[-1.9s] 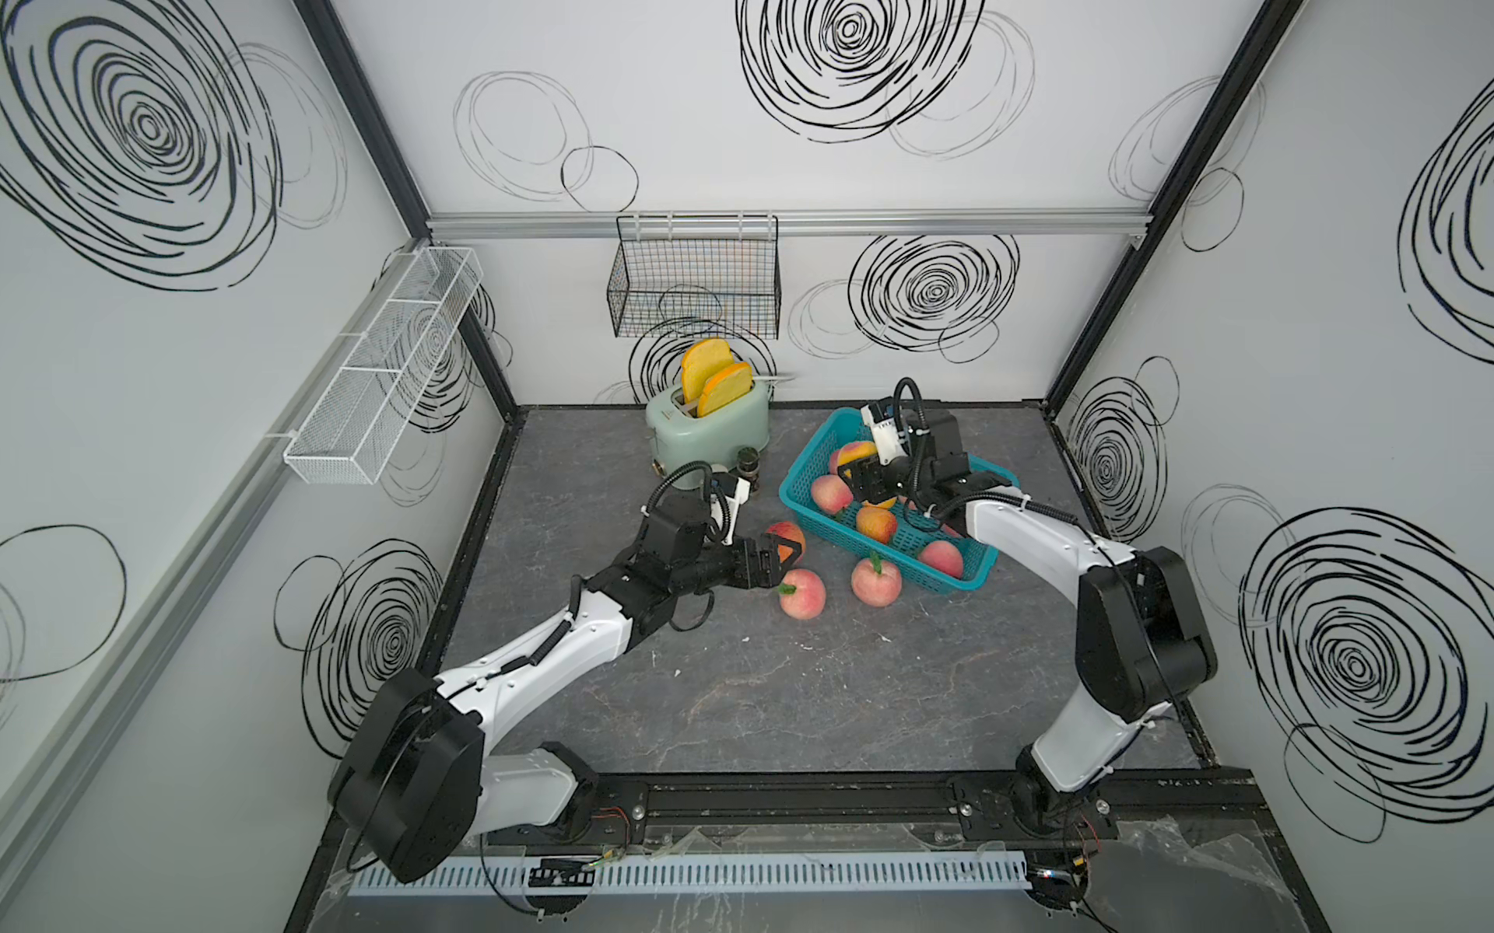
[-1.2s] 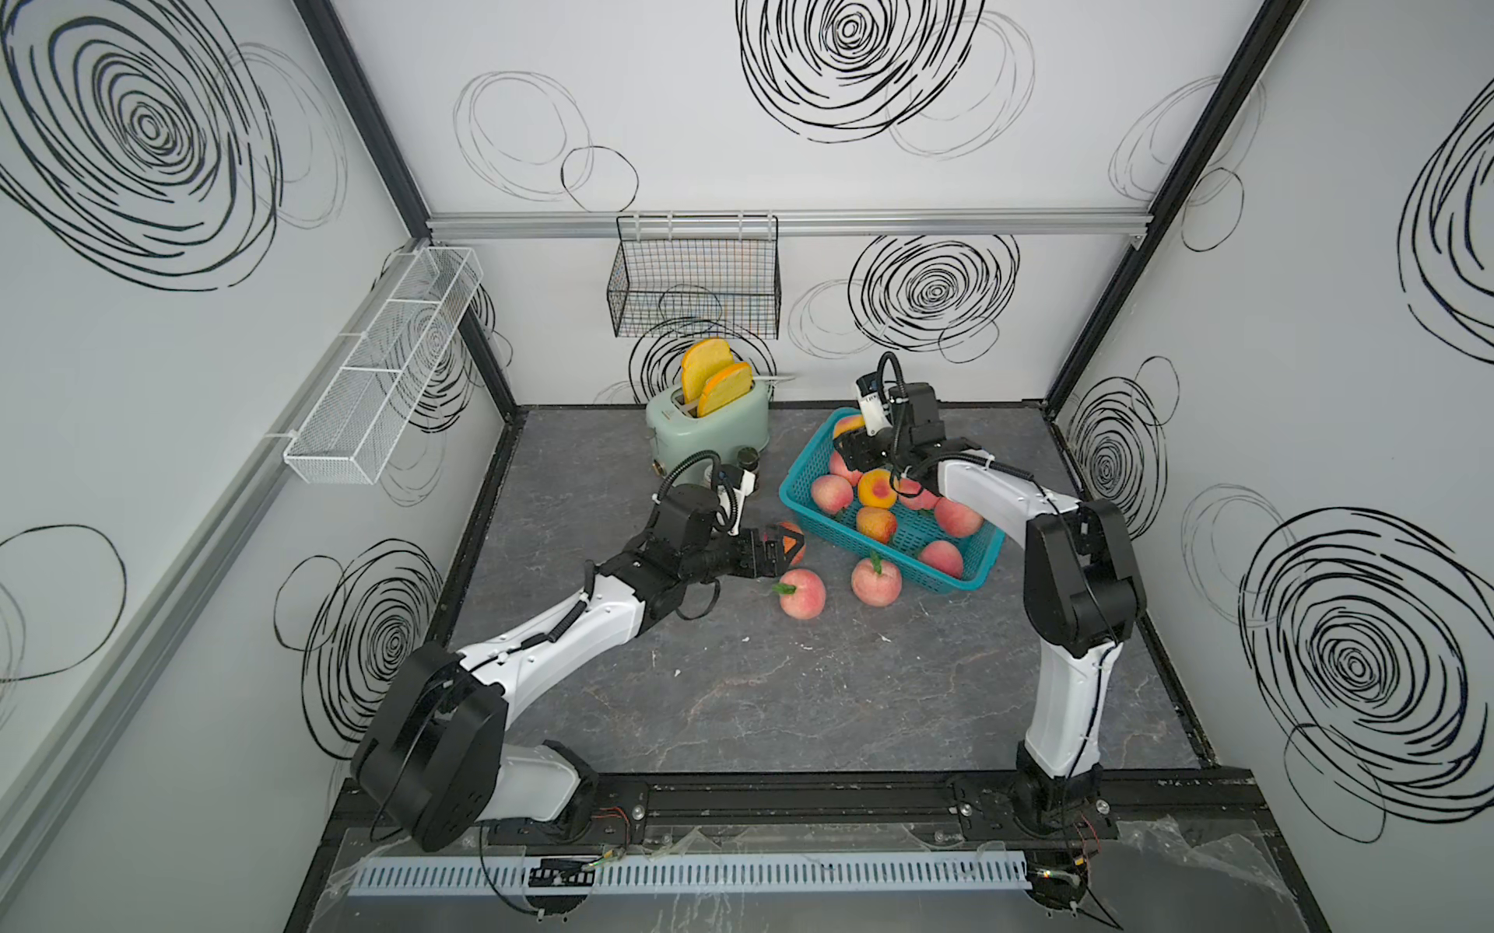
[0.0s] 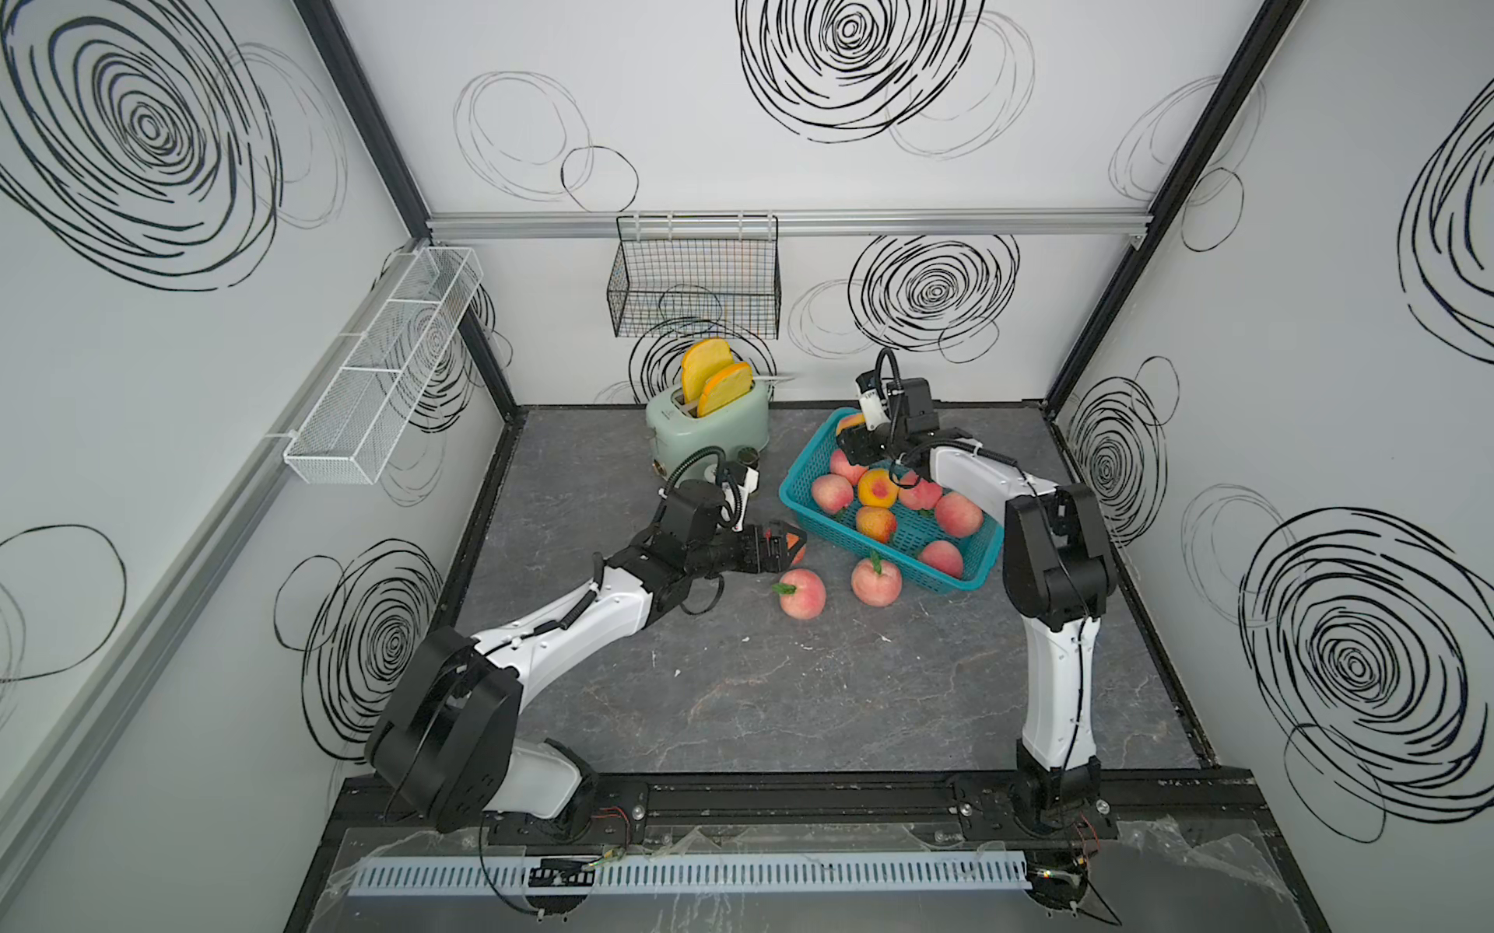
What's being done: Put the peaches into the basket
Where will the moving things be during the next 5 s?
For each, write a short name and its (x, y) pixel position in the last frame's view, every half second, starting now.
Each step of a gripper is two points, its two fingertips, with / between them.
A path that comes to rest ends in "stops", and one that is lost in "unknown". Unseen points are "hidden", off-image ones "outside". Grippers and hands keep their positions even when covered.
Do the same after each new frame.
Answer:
left gripper: (796, 560)/(805, 536) (796, 560)/(805, 536) (793, 561)/(803, 537) (785, 568)/(797, 543) (782, 583)/(791, 560) (791, 595)/(803, 572) (797, 606)/(808, 582) (784, 602)/(796, 576) (764, 601)/(776, 573) stops
right gripper: (838, 436)/(866, 450) (837, 437)/(867, 451) (836, 442)/(868, 458) (836, 460)/(866, 480) (836, 512)/(865, 540) (837, 571)/(868, 606) (831, 599)/(863, 634) (815, 605)/(845, 637) (794, 599)/(823, 629) (786, 599)/(814, 624) (783, 588)/(812, 613)

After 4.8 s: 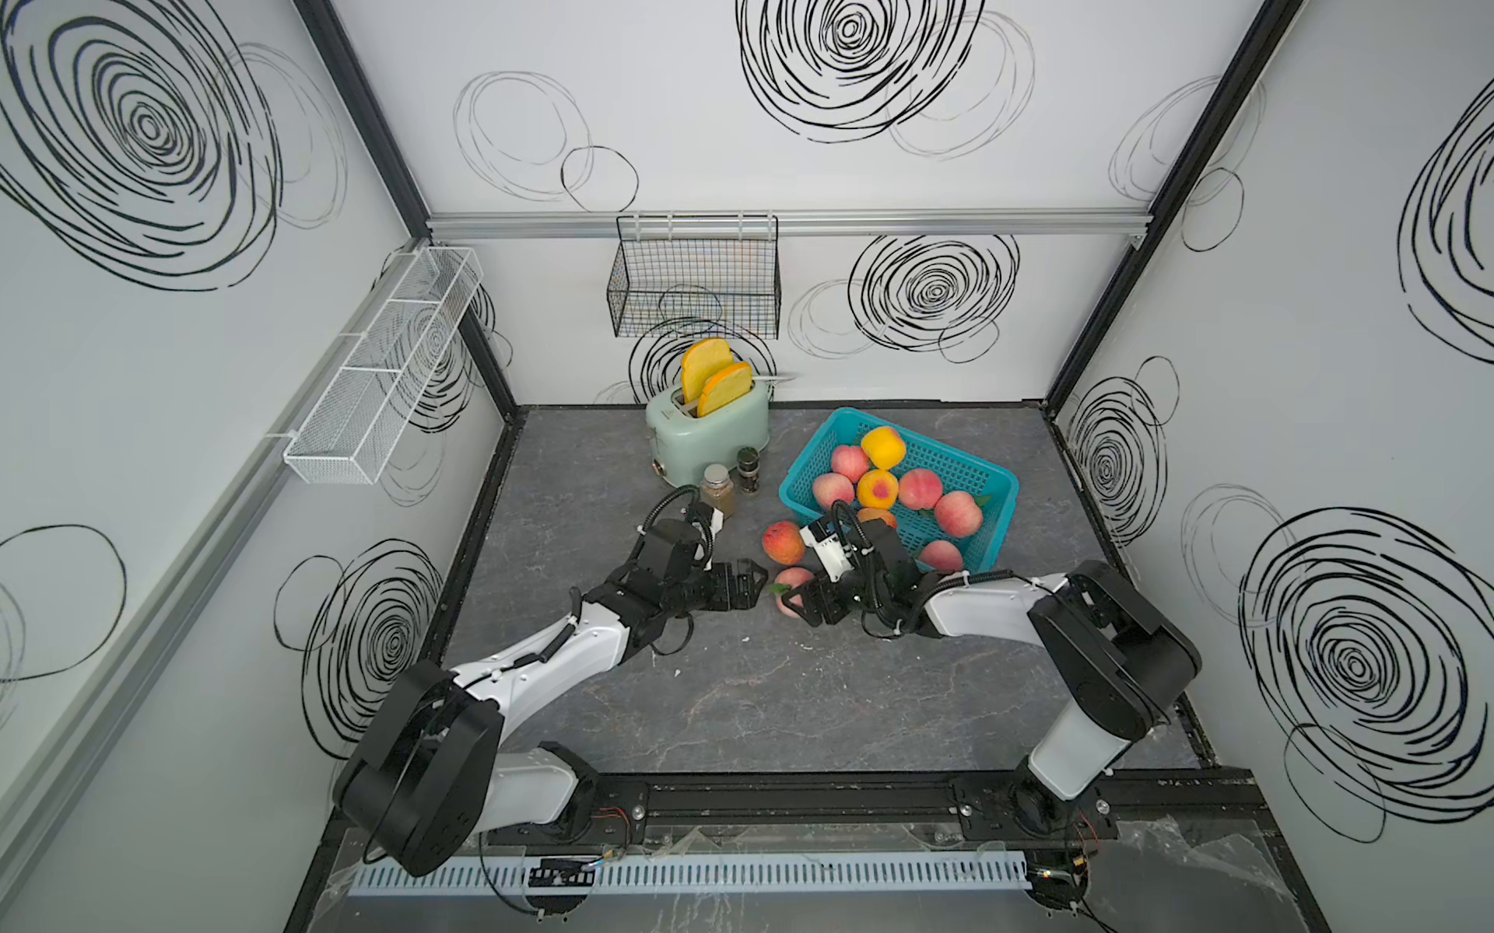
pink peach with green leaf: (796, 590) (794, 565) (817, 525) (877, 493) (914, 485) (921, 492) (918, 496) (917, 497) (917, 497) (915, 503) (915, 513)
left gripper: (756, 599)/(768, 571) (756, 598)/(768, 570) (759, 597)/(770, 569) (772, 590)/(785, 564) (782, 584)/(796, 557) stops
right gripper: (784, 597)/(812, 623) (781, 575)/(811, 599) (803, 534)/(833, 560) (860, 501)/(888, 526) (894, 490)/(920, 515) (900, 495)/(925, 518) stops

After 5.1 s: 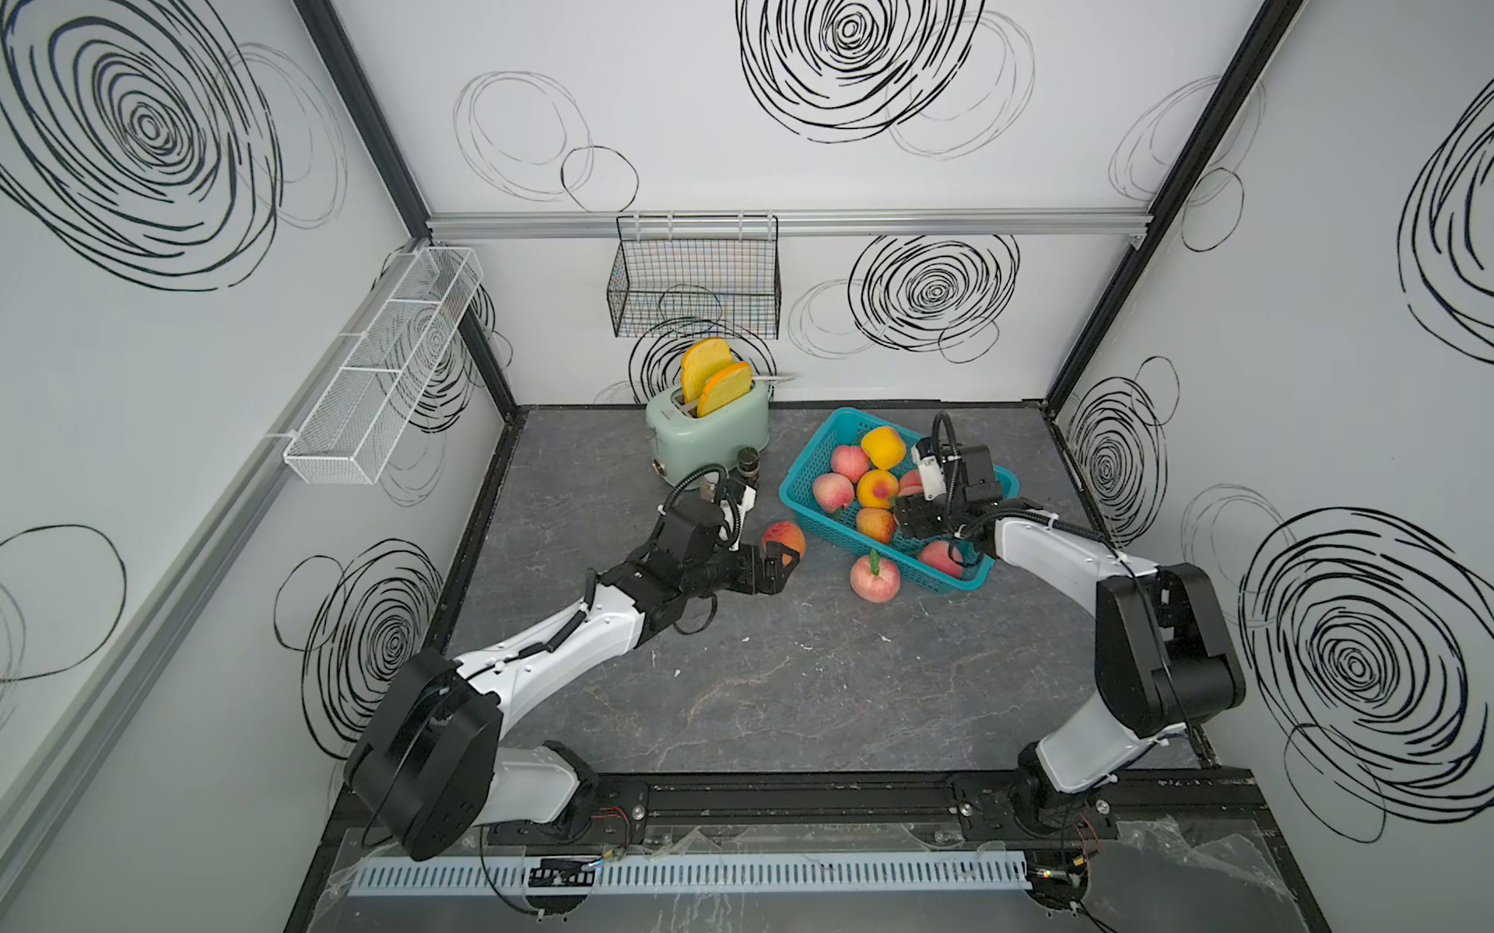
right gripper: (894, 506)/(922, 532) (894, 508)/(922, 534) (884, 511)/(913, 538) (874, 513)/(903, 542) (864, 515)/(894, 546) (831, 556)/(867, 591) (826, 578)/(866, 616) stops

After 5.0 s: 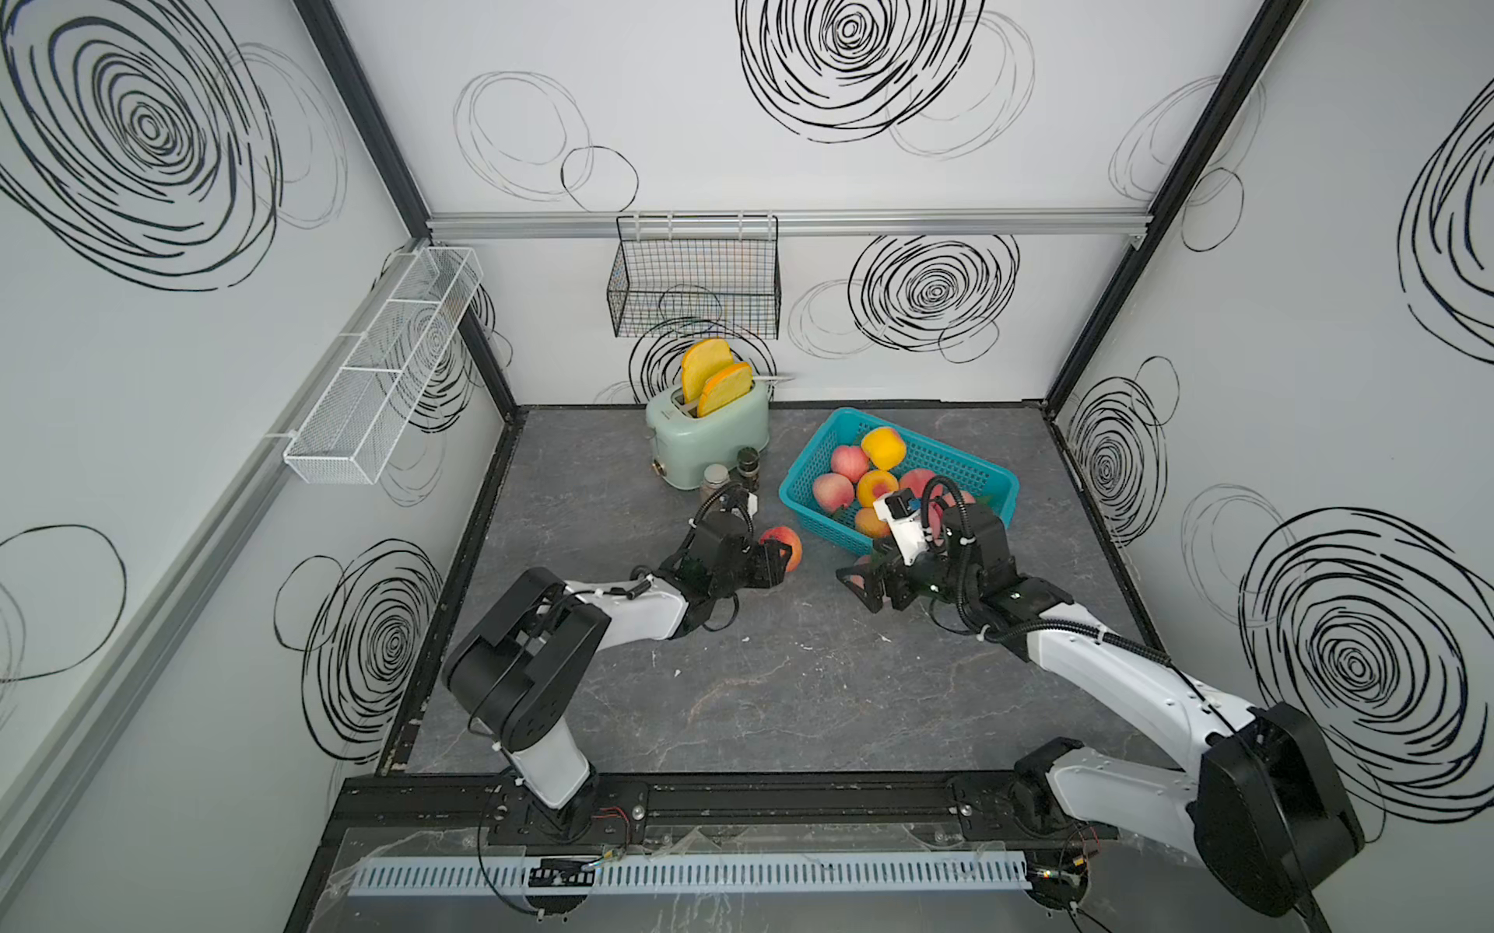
red-orange peach: (780, 550) (782, 553) (794, 564) (803, 573) (808, 578) (810, 581) (819, 569) (861, 520) (876, 491) stops
left gripper: (782, 576)/(789, 548) (777, 583)/(791, 555) (781, 593)/(801, 567) (786, 599)/(807, 575) (789, 604)/(812, 583) (791, 606)/(815, 583) (789, 609)/(812, 583) (773, 602)/(791, 571) stops
right gripper: (836, 574)/(873, 611) (833, 581)/(873, 618) (812, 598)/(858, 636) (803, 602)/(851, 638) (798, 602)/(847, 637) (798, 602)/(847, 634) (808, 588)/(852, 623) (845, 532)/(880, 567) (857, 501)/(888, 532) stops

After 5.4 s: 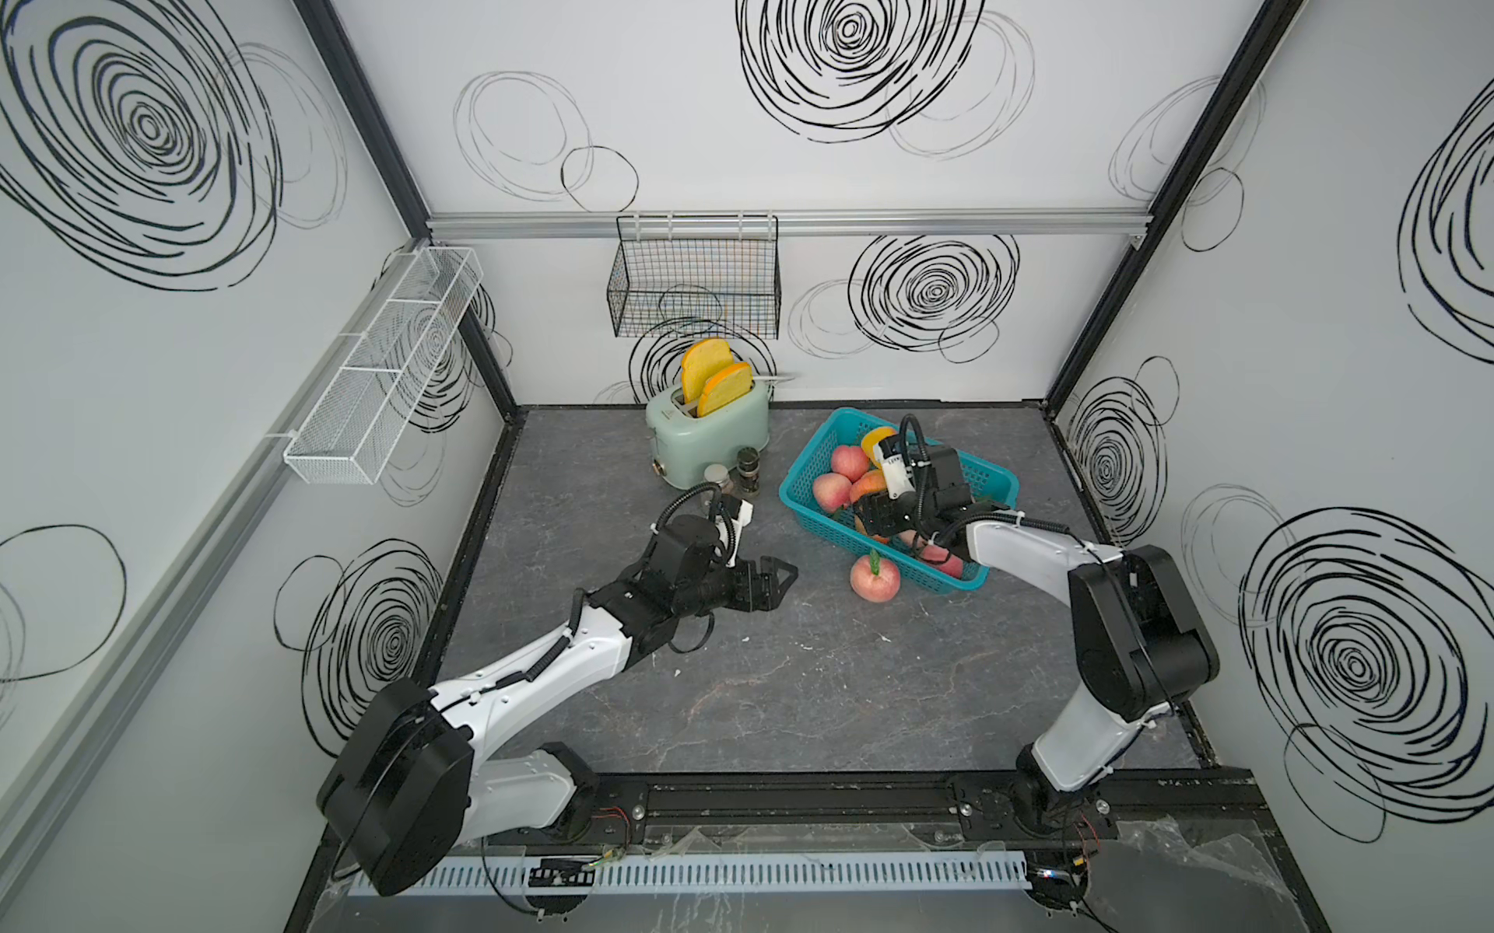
left gripper: (780, 599)/(798, 569) (789, 606)/(808, 576) (804, 619)/(824, 588) (819, 632)/(840, 599) (832, 626)/(851, 595) (845, 620)/(862, 590) (858, 615)/(873, 585) (874, 613)/(887, 583) (882, 612)/(895, 582) (885, 609)/(896, 581) (873, 620)/(887, 591)
right gripper: (852, 504)/(882, 532) (857, 492)/(880, 525) (859, 525)/(886, 561) (861, 557)/(892, 597) (866, 575)/(897, 617) (871, 592)/(901, 636) (886, 602)/(915, 652) (897, 608)/(924, 661) stops

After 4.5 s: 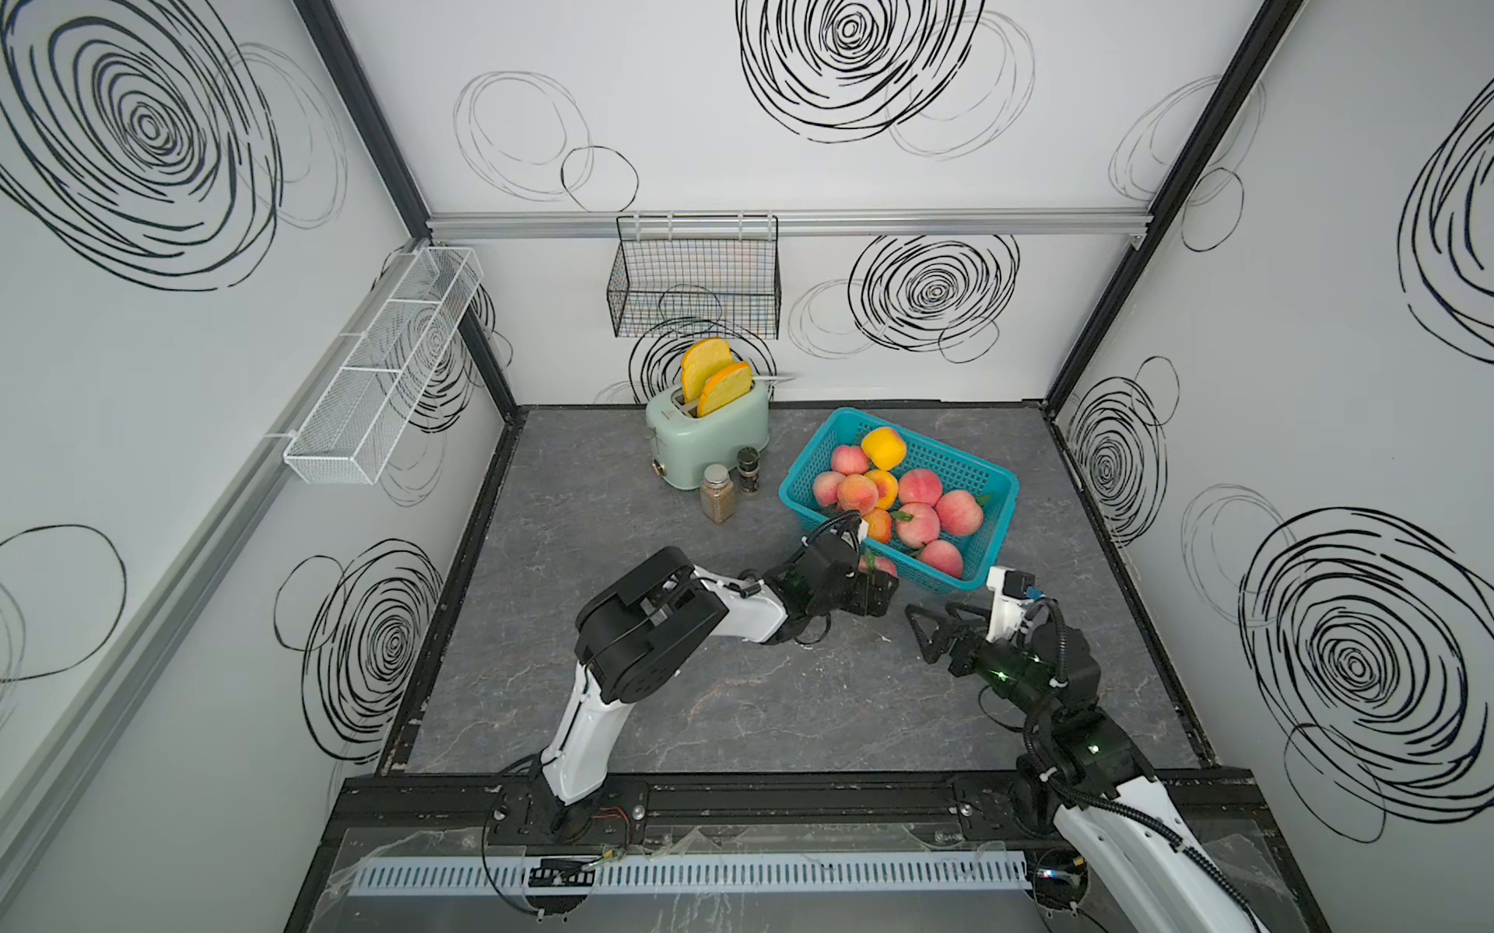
pink peach with green leaf: (875, 576) (866, 586) (869, 567) (882, 514) (861, 497) (839, 493) (828, 492) stops
left gripper: (885, 609)/(896, 581) (873, 620)/(887, 591) (874, 608)/(890, 578) (888, 559)/(907, 525) (868, 536)/(884, 501) (848, 527)/(859, 493) (840, 525)/(849, 492) stops

